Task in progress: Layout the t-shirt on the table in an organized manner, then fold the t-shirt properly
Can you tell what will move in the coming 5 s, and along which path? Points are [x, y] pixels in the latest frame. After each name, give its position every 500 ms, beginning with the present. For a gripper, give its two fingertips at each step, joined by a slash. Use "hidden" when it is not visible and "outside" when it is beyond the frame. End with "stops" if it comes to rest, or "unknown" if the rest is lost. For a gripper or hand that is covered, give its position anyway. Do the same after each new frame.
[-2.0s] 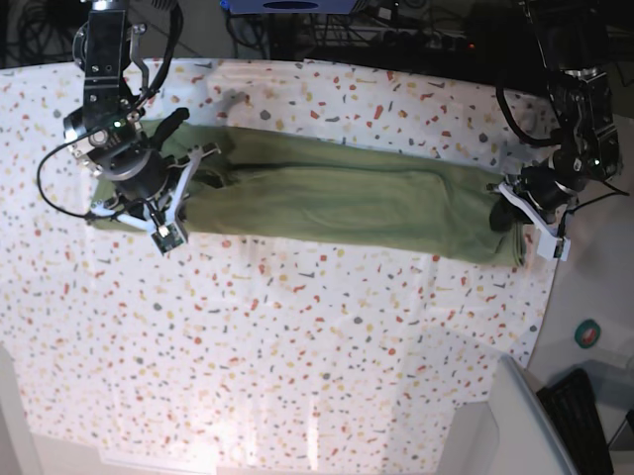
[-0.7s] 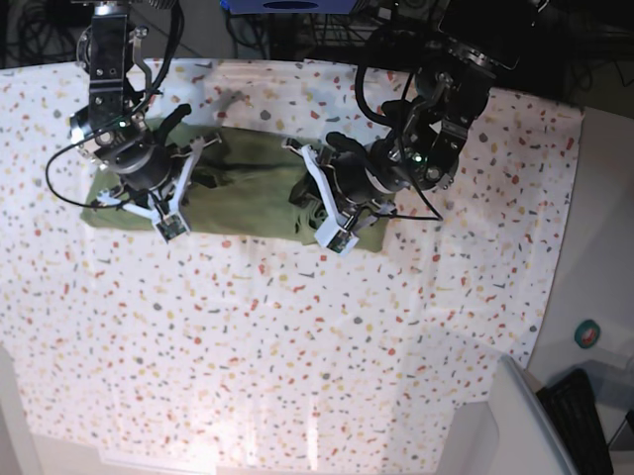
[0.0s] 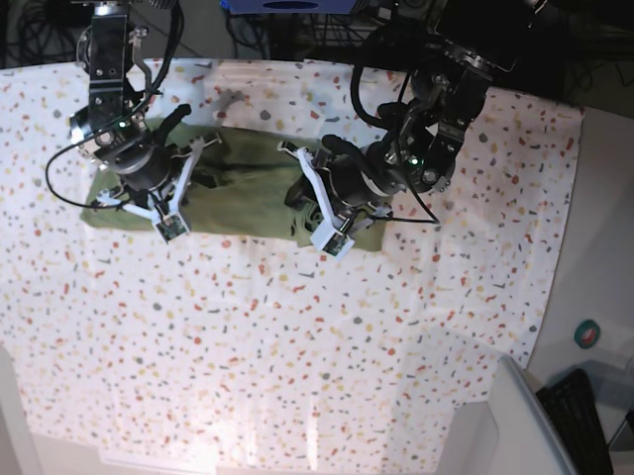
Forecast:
robot's left gripper: [293, 204]/[290, 202] [294, 199]/[291, 197] [294, 198]/[291, 196] [304, 207]/[272, 185] [289, 236]/[257, 210] [573, 167]/[573, 167] [578, 141]/[578, 141] [574, 144]/[574, 144] [450, 194]/[450, 194] [406, 194]/[406, 194] [476, 216]/[475, 216]
robot's right gripper: [183, 210]/[180, 212] [183, 210]/[181, 212] [184, 210]/[181, 211] [184, 209]/[181, 210] [182, 214]/[180, 216] [252, 234]/[251, 235] [239, 230]/[238, 231] [264, 198]/[263, 199] [301, 179]/[300, 180] [232, 193]/[231, 193] [229, 213]/[228, 214]

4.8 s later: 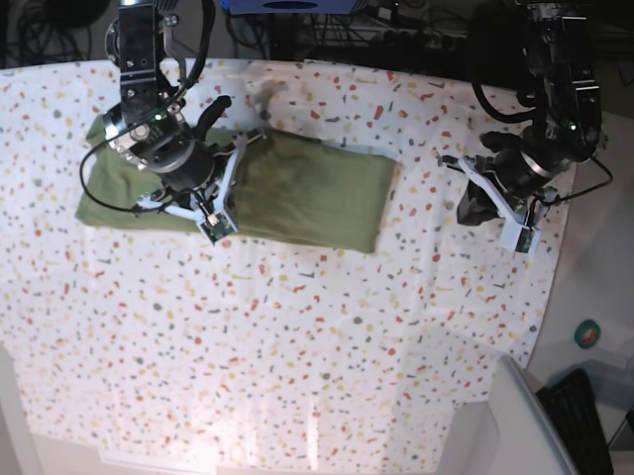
robot's left gripper: [462, 218]/[461, 218] [473, 217]/[473, 217] [474, 221]/[474, 221] [474, 219]/[474, 219] [472, 199]/[472, 199] [473, 187]/[473, 187] [474, 196]/[474, 196] [472, 202]/[472, 202] [414, 203]/[413, 203] [383, 205]/[382, 204] [389, 204]/[389, 204]
robot's right gripper: [229, 214]/[228, 214] [228, 215]/[227, 215] [228, 214]/[227, 215] [228, 212]/[227, 213] [201, 216]/[200, 217] [73, 217]/[66, 214] [55, 197]/[36, 181] [85, 186]/[70, 168] [121, 191]/[105, 176] [123, 188]/[106, 172] [127, 176]/[109, 166]

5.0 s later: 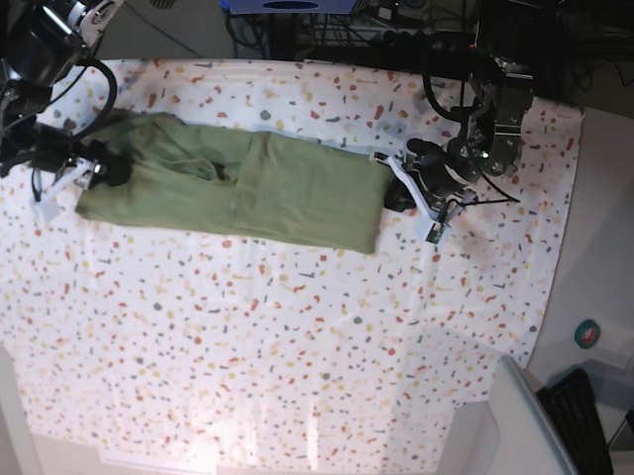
green t-shirt: [236, 183] [236, 181] [236, 190] [244, 198] [265, 201] [276, 202] [284, 203] stops
robot's left gripper: [389, 204]/[389, 204] [388, 204]/[388, 204] [375, 201]/[374, 201] [357, 199]/[357, 199] [358, 199]/[358, 199] [359, 199]/[358, 199] [358, 199]/[357, 198] [363, 198]/[362, 198] [435, 178]/[435, 177] [518, 162]/[518, 162] [517, 165]/[517, 165]
robot's right gripper: [127, 176]/[109, 166] [126, 169]/[124, 168] [118, 202]/[116, 201] [164, 238]/[161, 237] [239, 238]/[235, 237] [284, 232]/[281, 232] [320, 225]/[317, 225] [317, 215]/[314, 215] [326, 215]/[304, 215] [334, 228]/[304, 229] [418, 226]/[392, 236]

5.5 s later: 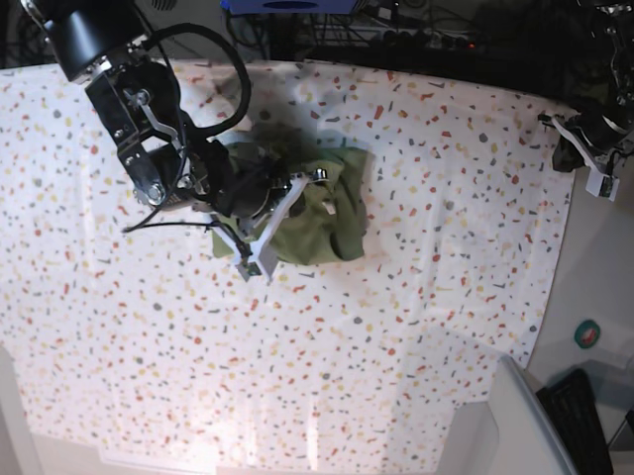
robot's left gripper: [557, 167]/[556, 167] [557, 169]/[556, 169] [557, 169]/[556, 169] [556, 167]/[556, 167] [498, 174]/[497, 174] [373, 203]/[373, 203] [353, 202]/[352, 202] [355, 207]/[354, 207] [422, 246]/[422, 245] [471, 246]/[417, 231] [413, 221]/[364, 203]
robot's right gripper: [299, 214]/[298, 214] [323, 192]/[323, 192] [364, 178]/[364, 178] [343, 242]/[342, 242] [319, 257]/[318, 257] [210, 247]/[210, 247] [235, 217]/[234, 217] [238, 212]/[238, 212] [243, 238]/[243, 237] [214, 242]/[214, 241] [163, 246]/[163, 246]

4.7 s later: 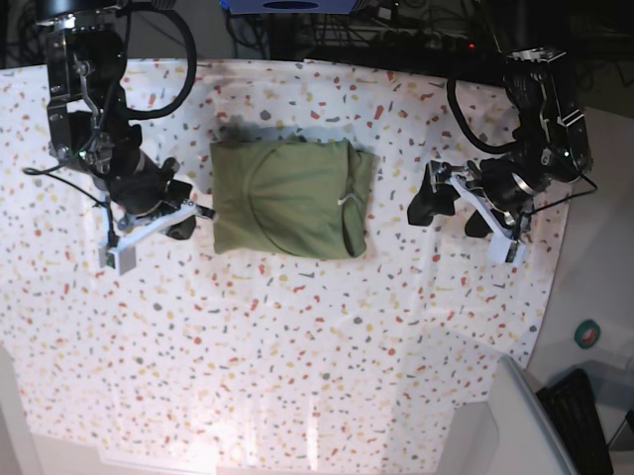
green t-shirt: [290, 198] [290, 198] [289, 198] [284, 195] [285, 187] [282, 173] [220, 161] [201, 164] [204, 170] [208, 178] [208, 178]
robot's left gripper: [463, 233]/[412, 220] [395, 218]/[347, 204] [357, 213]/[311, 199] [342, 202]/[316, 197] [334, 194]/[329, 193] [327, 217]/[324, 210] [218, 215]/[218, 206] [207, 214]/[207, 206] [201, 216]/[201, 208] [200, 245]/[201, 209] [206, 332]/[196, 286]
robot's right gripper: [183, 241]/[183, 241] [163, 245]/[163, 245] [158, 239]/[158, 239] [159, 228]/[159, 228] [159, 222]/[159, 222] [92, 219]/[92, 219] [84, 189]/[84, 189] [89, 165]/[89, 165] [158, 143]/[158, 143] stops

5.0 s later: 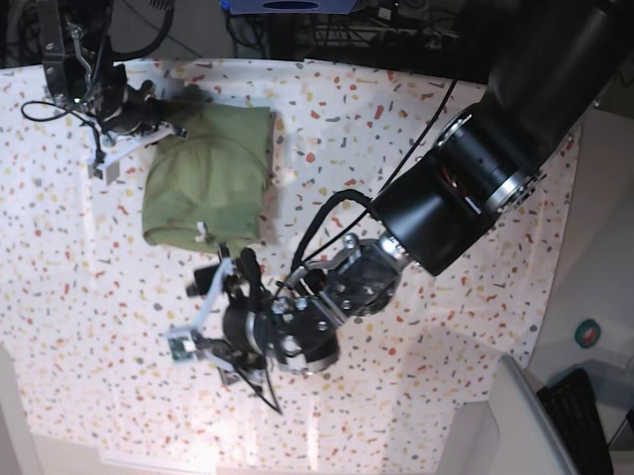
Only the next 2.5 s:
robot's left gripper: [206, 332]/[196, 286] [307, 236]/[307, 236] [360, 86]/[360, 86] outside outside outside
robot's right gripper: [156, 143]/[156, 143] [84, 148]/[84, 148] [73, 54]/[73, 54] outside outside outside

